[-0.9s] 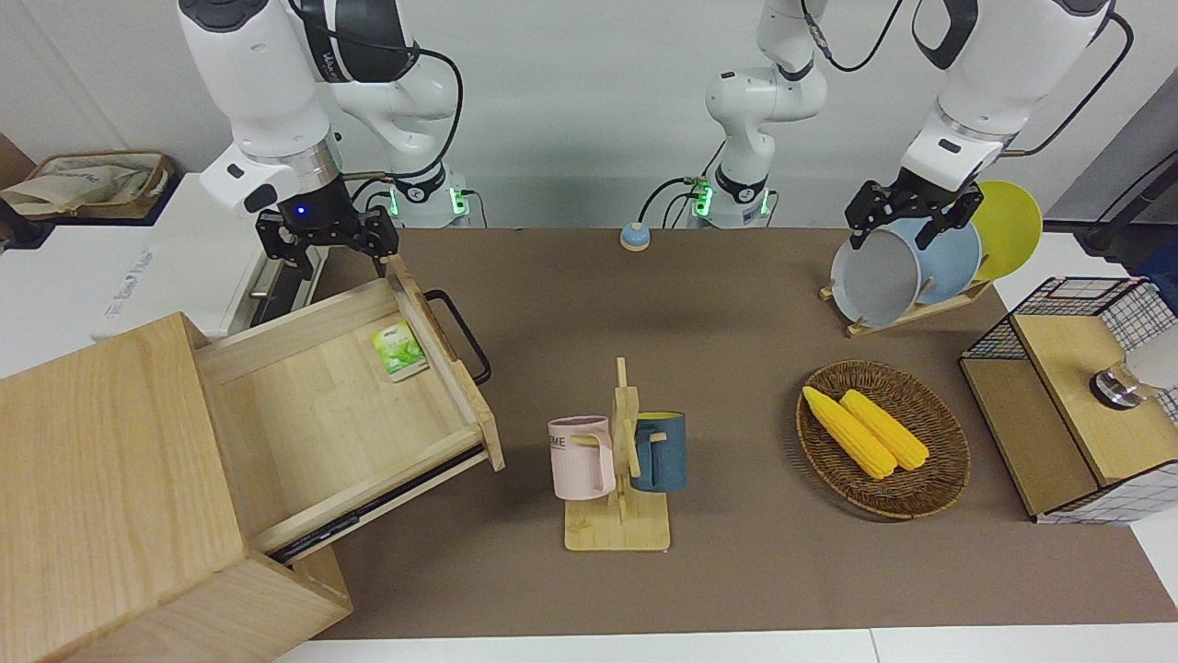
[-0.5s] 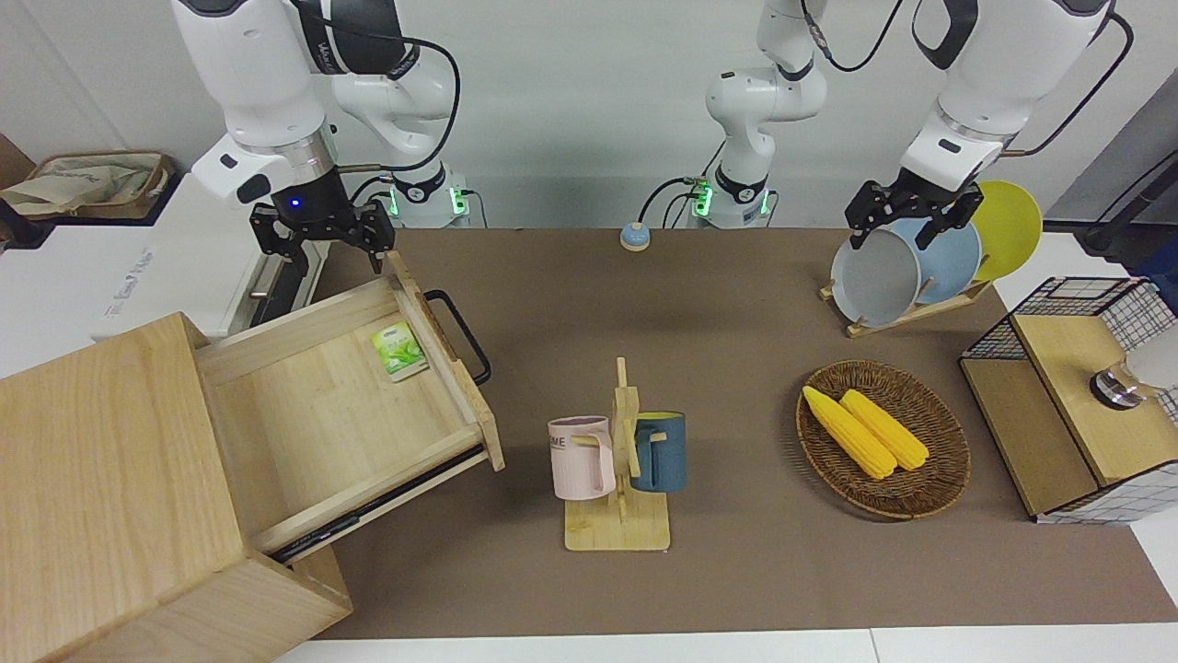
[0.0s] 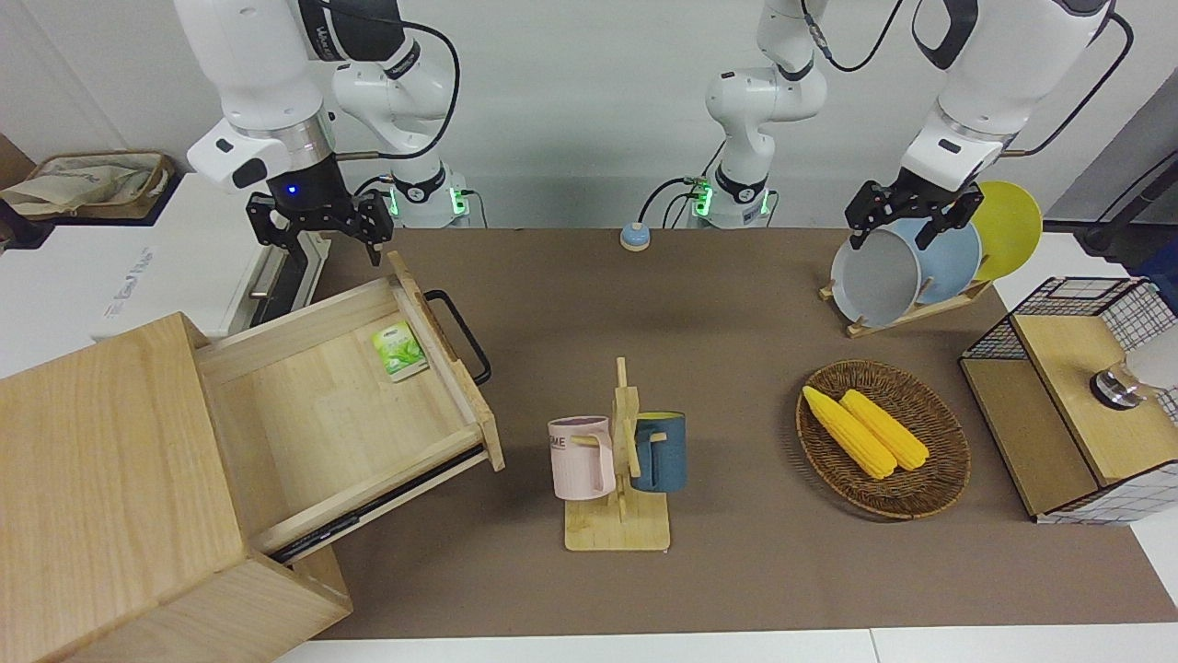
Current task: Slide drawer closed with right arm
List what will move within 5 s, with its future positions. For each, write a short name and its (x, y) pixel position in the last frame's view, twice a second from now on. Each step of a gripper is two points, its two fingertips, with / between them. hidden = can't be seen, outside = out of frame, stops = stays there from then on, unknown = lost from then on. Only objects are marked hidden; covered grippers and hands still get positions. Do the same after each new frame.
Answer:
wooden drawer with black handle: (341, 409) (341, 409) (341, 409) (341, 409) (341, 409) (341, 409) (341, 409) (341, 409) (339, 410) (312, 422) (274, 440)
small green packet: (399, 350) (399, 350) (399, 350) (399, 350) (399, 350) (399, 350) (399, 350) (399, 350) (398, 351) (371, 363) (333, 379)
robot's right gripper: (305, 263)/(373, 260) (320, 248)/(364, 245) (342, 247)/(343, 247) (345, 234)/(345, 234) (435, 213)/(436, 213) (525, 243)/(525, 243) (534, 288)/(535, 288) (517, 326)/(517, 327) (490, 362)/(490, 363) (463, 378)/(464, 379) (429, 396)/(429, 396)

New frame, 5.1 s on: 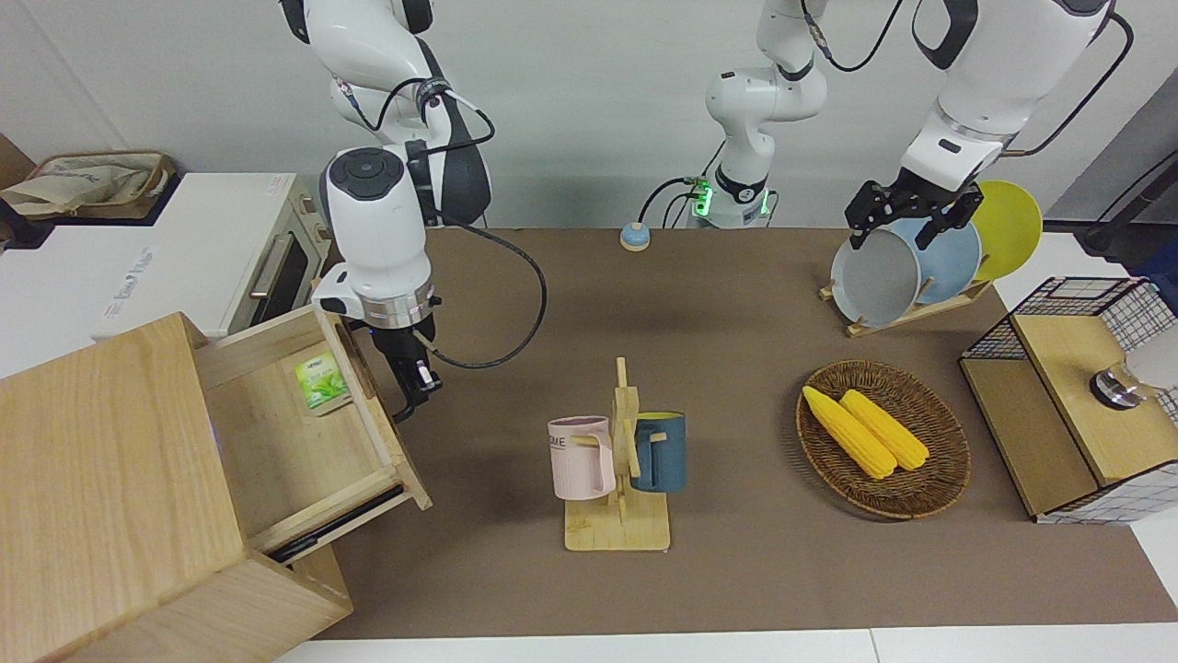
wooden drawer with black handle: (263, 446) (218, 465) (180, 483) (166, 489) (152, 495) (138, 501) stops
small green packet: (322, 383) (275, 404) (237, 422) hidden hidden hidden hidden hidden hidden hidden hidden
robot's right gripper: (420, 399)/(420, 400) (376, 416)/(376, 417) (337, 428)/(338, 428) (303, 434)/(303, 434) (301, 436)/(301, 436) (300, 438)/(300, 438) (301, 438)/(301, 438) (378, 410)/(378, 410) (408, 324)/(409, 324) (360, 272)/(360, 272) (334, 270)/(368, 271)

